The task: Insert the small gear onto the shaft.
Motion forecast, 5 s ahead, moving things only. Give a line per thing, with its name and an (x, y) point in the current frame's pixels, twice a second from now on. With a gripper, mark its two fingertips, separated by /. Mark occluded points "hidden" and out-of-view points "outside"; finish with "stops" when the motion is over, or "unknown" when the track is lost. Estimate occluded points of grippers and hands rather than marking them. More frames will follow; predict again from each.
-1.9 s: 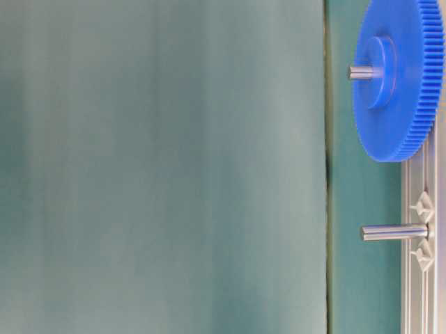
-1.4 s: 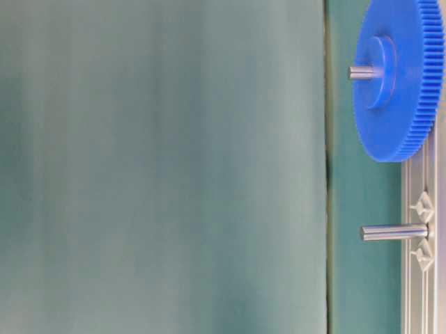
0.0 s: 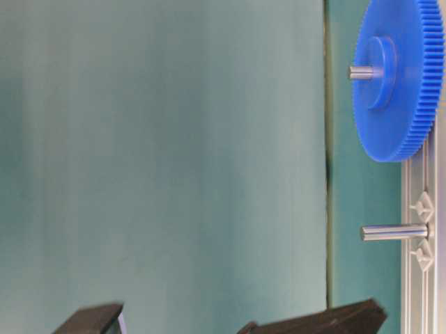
black robot gripper: (385, 313)/(377, 305) (435, 289)/(430, 283) outside outside outside outside outside outside outside outside outside

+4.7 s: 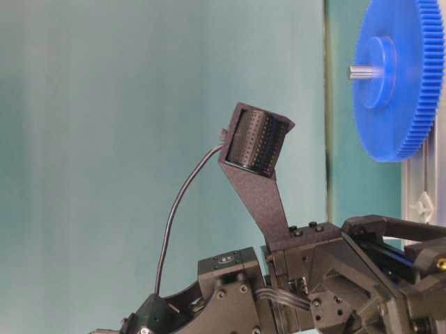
small blue gear: hidden hidden hidden hidden (406, 232) (338, 233) (288, 230) (285, 228) (287, 223) (313, 225) (344, 232)
black robot gripper: outside outside outside outside (408, 244)/(390, 228) (330, 238)/(314, 226) (281, 233)/(269, 223) (279, 230)/(267, 221) (281, 226)/(270, 218) (306, 227)/(294, 220) (339, 233)/(325, 227)

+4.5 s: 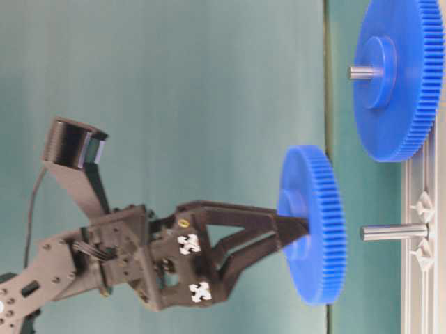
small blue gear: (314, 225) (345, 232) (365, 236) (371, 237) (376, 238) (382, 237) (398, 234) (410, 232) stops
black robot gripper: (307, 227)/(295, 221) (341, 233)/(326, 227) (363, 237)/(346, 231) (368, 239)/(352, 232) (373, 241)/(356, 233) (375, 247)/(355, 237) (377, 261)/(351, 248) (377, 268)/(346, 253) (365, 256)/(335, 243) (339, 245)/(314, 234) (301, 242)/(280, 230)

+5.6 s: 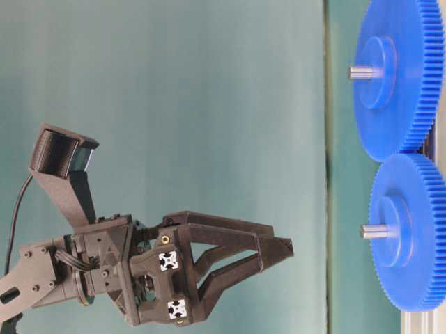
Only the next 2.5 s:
black robot gripper: (292, 247)/(272, 233) (290, 246)/(271, 232) (290, 246)/(271, 231) (286, 242)/(267, 227) (280, 237)/(263, 223) (279, 236)/(261, 222)

